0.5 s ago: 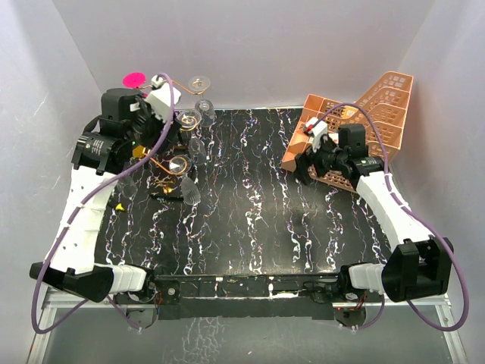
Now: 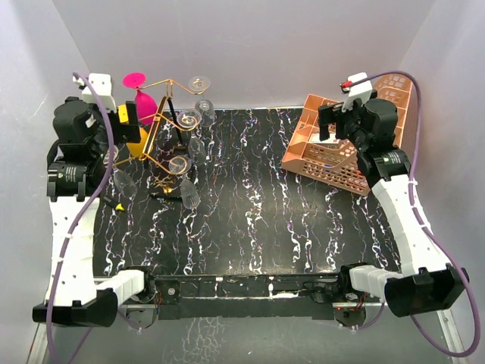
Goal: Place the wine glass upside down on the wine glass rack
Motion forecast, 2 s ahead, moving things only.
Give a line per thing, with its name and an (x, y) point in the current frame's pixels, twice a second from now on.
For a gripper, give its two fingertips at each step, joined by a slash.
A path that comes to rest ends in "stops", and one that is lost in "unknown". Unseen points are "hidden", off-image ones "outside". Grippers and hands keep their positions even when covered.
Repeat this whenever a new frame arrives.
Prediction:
robot's left gripper: (100, 117)/(137, 119) (94, 130)/(133, 133) (97, 135)/(135, 137) (96, 139)/(133, 139) (94, 139)/(131, 138)
robot's right gripper: (319, 120)/(351, 111) (324, 121)/(358, 109) (347, 123)/(385, 115) stops

